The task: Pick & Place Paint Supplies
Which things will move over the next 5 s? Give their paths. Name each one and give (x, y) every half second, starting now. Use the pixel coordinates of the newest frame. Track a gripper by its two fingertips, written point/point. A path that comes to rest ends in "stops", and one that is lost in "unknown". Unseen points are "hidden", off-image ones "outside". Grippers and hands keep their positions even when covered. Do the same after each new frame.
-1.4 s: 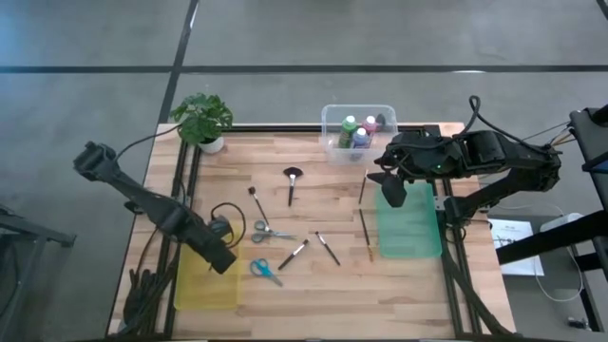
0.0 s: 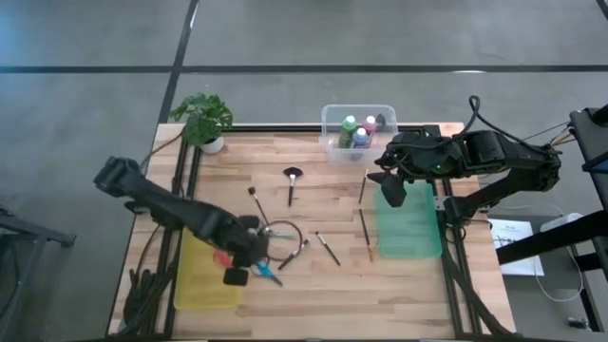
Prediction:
blue-handled scissors: (265, 272) (265, 272) (265, 272) (267, 270) (271, 266) (251, 259) (227, 253) (215, 257) hidden (222, 279) (222, 279)
robot's left gripper: (256, 256)/(254, 262) (254, 270)/(253, 276) (257, 274)/(255, 281) (260, 274)/(258, 279) (261, 274)/(261, 274) (258, 228)/(258, 228) (211, 269)/(211, 269) (211, 269)/(211, 269) (215, 274)/(216, 274) (235, 260)/(239, 266) (265, 178)/(266, 184)

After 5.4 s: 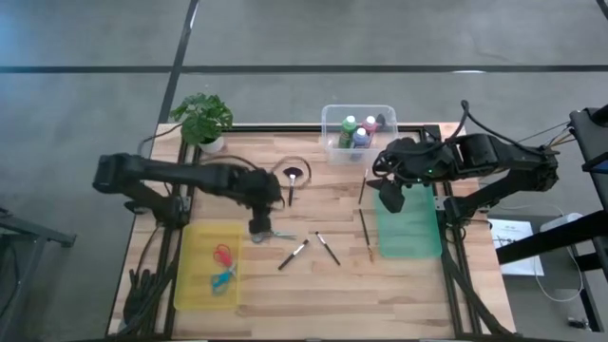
robot's left gripper: (272, 206)/(273, 212) (280, 228)/(279, 234) (282, 231)/(282, 237) (281, 233)/(280, 238) (279, 233)/(279, 238) (279, 235)/(279, 236) (274, 232)/(274, 237) (270, 231)/(270, 239) (266, 235)/(265, 243) stops
robot's right gripper: (367, 183)/(373, 170) (368, 190)/(373, 177) (368, 193)/(373, 180) stops

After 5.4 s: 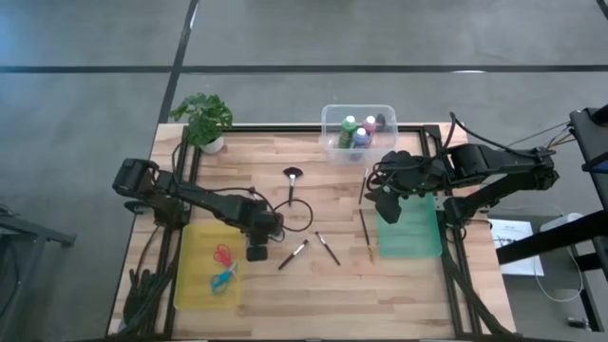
grey-handled scissors: (263, 235) (239, 250) (215, 265) (215, 266) hidden (215, 267) stops
flat black brush with silver ferrule: (294, 255) (294, 255) (294, 255) (294, 255) (294, 255) (294, 255) (294, 255) (294, 255) (294, 255) (292, 253) (297, 237)
robot's left gripper: (265, 235)/(265, 240) (241, 240)/(242, 245) (215, 261)/(219, 264) (213, 260)/(223, 264) (227, 258)/(236, 266) (268, 227)/(272, 236) (298, 206)/(302, 216) (300, 219)/(304, 229) (305, 232)/(309, 241) (303, 236)/(305, 242) (317, 226)/(317, 226)

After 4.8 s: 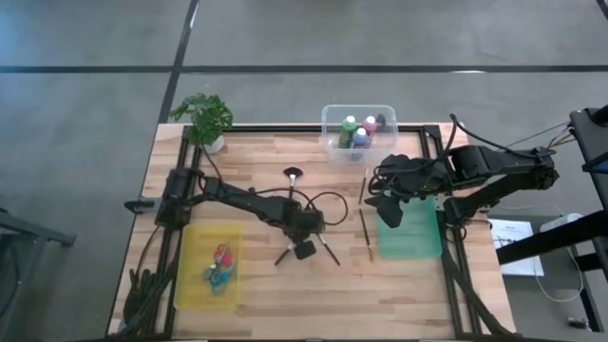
flat black brush with silver ferrule: (289, 250) (309, 218) (329, 187) (334, 183) (336, 184) (340, 183) (381, 195) (404, 214) (402, 223) stops
robot's left gripper: (303, 238)/(303, 238) (340, 184)/(340, 184) (336, 155)/(336, 155) (336, 159)/(336, 159) (335, 161)/(335, 161) (330, 148)/(332, 163) (283, 162)/(292, 177) (275, 174)/(287, 186) (276, 175)/(287, 186) (256, 187)/(269, 191) (256, 196)/(262, 192)
robot's right gripper: (366, 202)/(371, 189) (360, 199)/(365, 185) (343, 190)/(345, 176) (327, 200)/(329, 186) (331, 192)/(331, 190) (333, 190)/(334, 188) (385, 200)/(386, 199) (404, 218)/(406, 217) (405, 222)/(410, 220) (396, 221)/(407, 216) (383, 211)/(393, 207)

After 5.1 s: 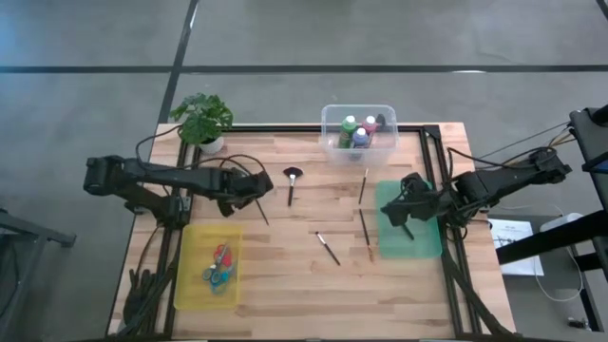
robot's left gripper: (254, 198)/(261, 194) (258, 199)/(263, 195) (258, 197)/(263, 193) (253, 195)/(259, 191) (254, 198)/(260, 194) (253, 197)/(254, 197) (281, 183)/(281, 183) (272, 188)/(275, 189) (260, 182)/(268, 182) (264, 187)/(271, 188) (271, 187)/(271, 187)

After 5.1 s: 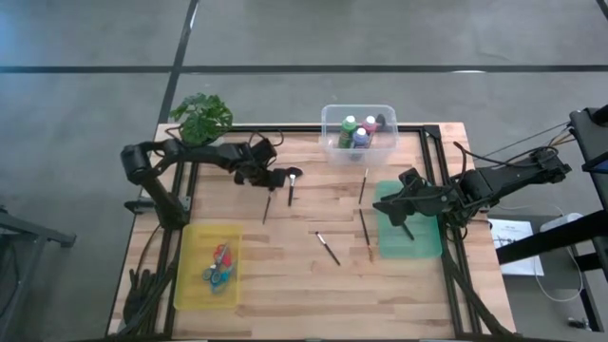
thin brush with round black head: (268, 204) (291, 199) (314, 193) (320, 195) (319, 202) (346, 206) (372, 209) (395, 222) (398, 232) stops
robot's left gripper: (271, 187)/(272, 187) (282, 187)/(282, 187) (312, 168)/(312, 168) (320, 168)/(320, 168) (320, 175)/(320, 175) (320, 174)/(320, 175) (306, 164)/(311, 171) (293, 170)/(300, 178) (292, 172)/(299, 180) (289, 174)/(299, 183) (292, 182)/(303, 185)
robot's right gripper: (373, 205)/(381, 200) (373, 205)/(380, 199) (354, 202)/(359, 195) (323, 202)/(326, 197) (310, 199)/(313, 196) (312, 195)/(312, 195) (345, 199)/(345, 199) (396, 223)/(396, 223) (402, 223)/(406, 223) (393, 220)/(404, 218) (385, 211)/(395, 209)

